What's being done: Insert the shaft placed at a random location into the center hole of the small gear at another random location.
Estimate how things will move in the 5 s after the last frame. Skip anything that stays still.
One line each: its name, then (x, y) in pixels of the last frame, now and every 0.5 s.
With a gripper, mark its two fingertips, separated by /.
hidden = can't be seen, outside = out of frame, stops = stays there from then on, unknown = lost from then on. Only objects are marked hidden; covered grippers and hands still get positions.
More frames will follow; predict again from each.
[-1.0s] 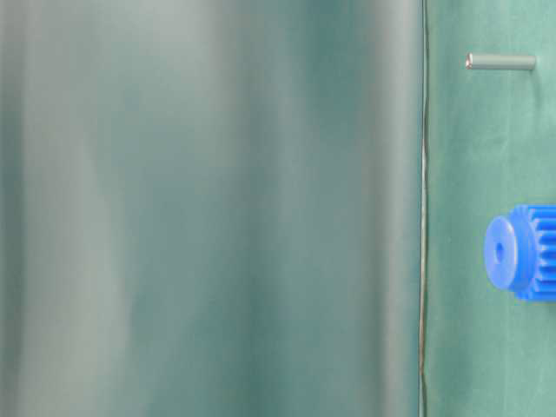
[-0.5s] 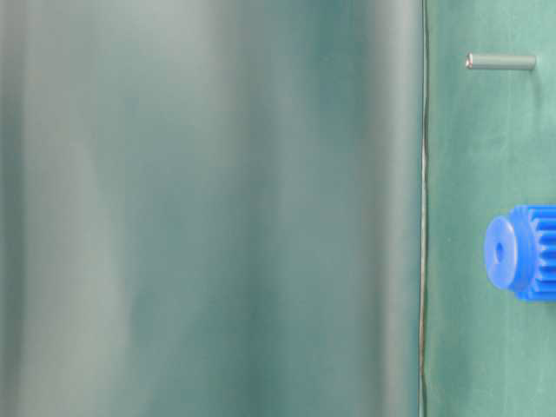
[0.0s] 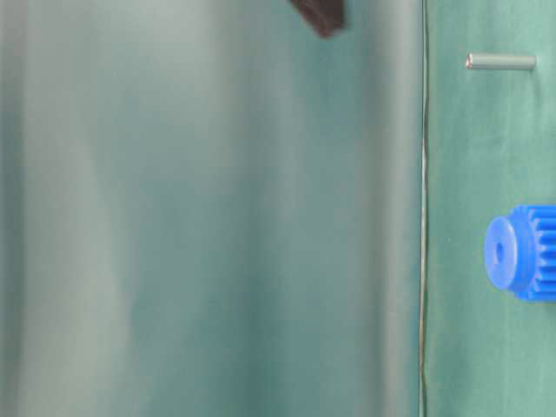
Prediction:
silver metal shaft: (501, 62) (501, 62) (501, 62) (499, 62) (451, 66) (423, 71) (420, 133) (419, 237) (424, 250) (456, 253) (464, 255)
black robot gripper: (336, 28)/(326, 34) (453, 60)/(429, 57) (481, 79)/(456, 72) (475, 78)/(464, 75) (420, 80)/(417, 78) (394, 86)/(391, 84) (389, 149)/(386, 147) (386, 253)/(384, 251) (389, 267)/(387, 265) (420, 272)/(417, 270) (429, 277)/(426, 275)

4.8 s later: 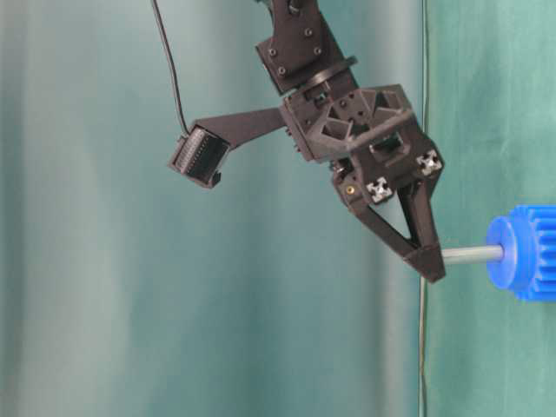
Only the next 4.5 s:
silver metal shaft: (470, 255) (452, 256) (447, 258) (472, 256) (507, 253) (522, 253) hidden hidden (520, 253) (520, 253)
black robot gripper: (435, 277)/(432, 275) (417, 277)/(414, 275) (411, 277)/(408, 275) (436, 276)/(433, 273) (473, 273)/(468, 271) (489, 273)/(484, 270) (501, 278)/(481, 266) (462, 279)/(436, 262) (413, 268)/(393, 253) (405, 256)/(387, 242)

